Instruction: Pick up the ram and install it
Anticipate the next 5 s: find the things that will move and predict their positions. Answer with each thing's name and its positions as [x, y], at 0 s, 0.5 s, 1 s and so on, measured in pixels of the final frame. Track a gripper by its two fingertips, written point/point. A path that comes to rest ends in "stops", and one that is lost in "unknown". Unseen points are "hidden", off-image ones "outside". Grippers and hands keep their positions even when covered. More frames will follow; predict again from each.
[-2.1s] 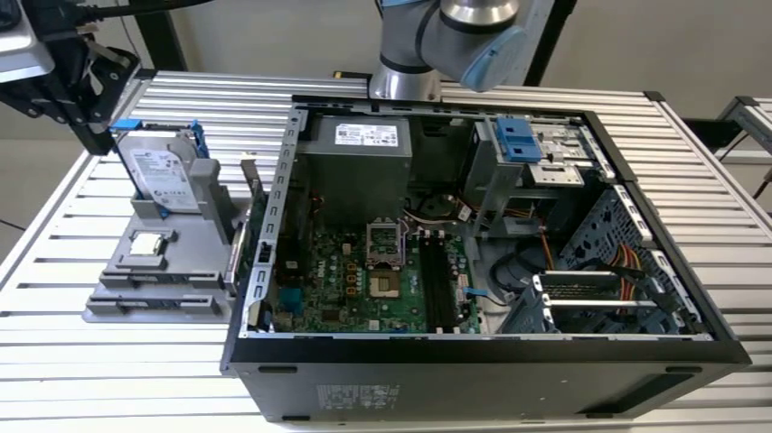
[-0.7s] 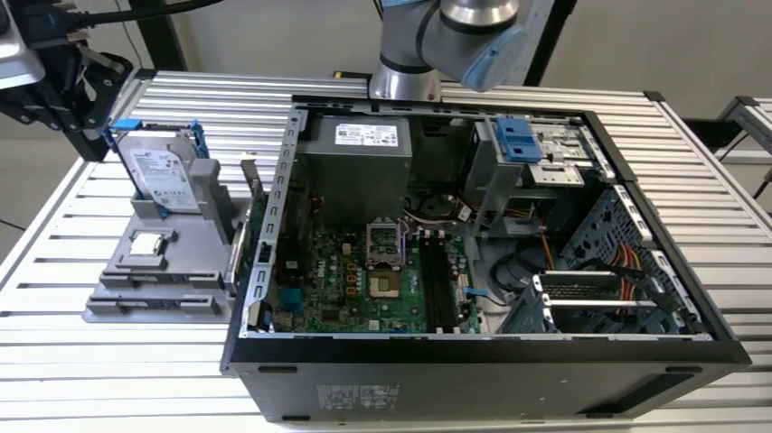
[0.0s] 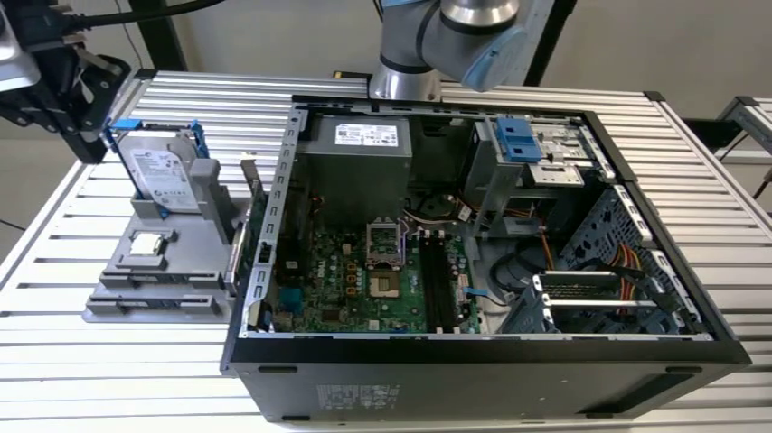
gripper: [96, 156]/[96, 156] [95, 158]/[95, 158] [93, 160]/[93, 160] [91, 162]/[91, 162] [89, 164]/[89, 164] [86, 167]/[86, 167] [84, 170]/[84, 170] [82, 174]/[82, 174] [79, 178]/[79, 178] [76, 183]/[76, 183] [73, 188]/[73, 188]

